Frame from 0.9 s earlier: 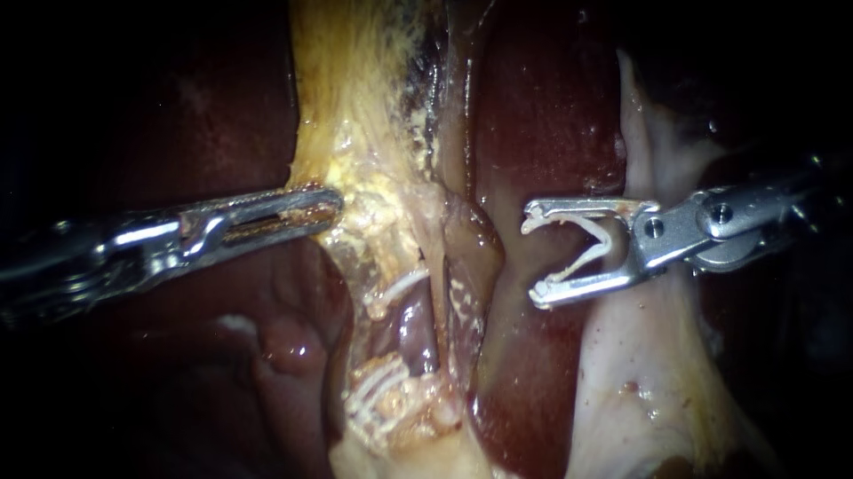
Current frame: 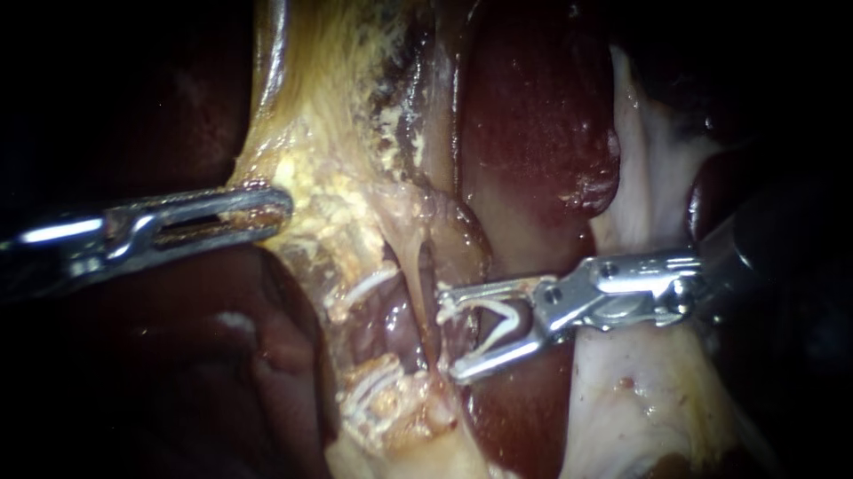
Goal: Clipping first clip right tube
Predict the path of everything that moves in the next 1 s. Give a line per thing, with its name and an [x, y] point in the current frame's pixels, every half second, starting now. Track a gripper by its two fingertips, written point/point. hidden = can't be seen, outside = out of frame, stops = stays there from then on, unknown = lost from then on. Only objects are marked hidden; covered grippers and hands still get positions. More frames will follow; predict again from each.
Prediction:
white surgical clip: [481, 330] [439, 343] [429, 390]
right gripper: [439, 295]/[452, 374] [396, 318]/[414, 386] [382, 371]/[407, 438]

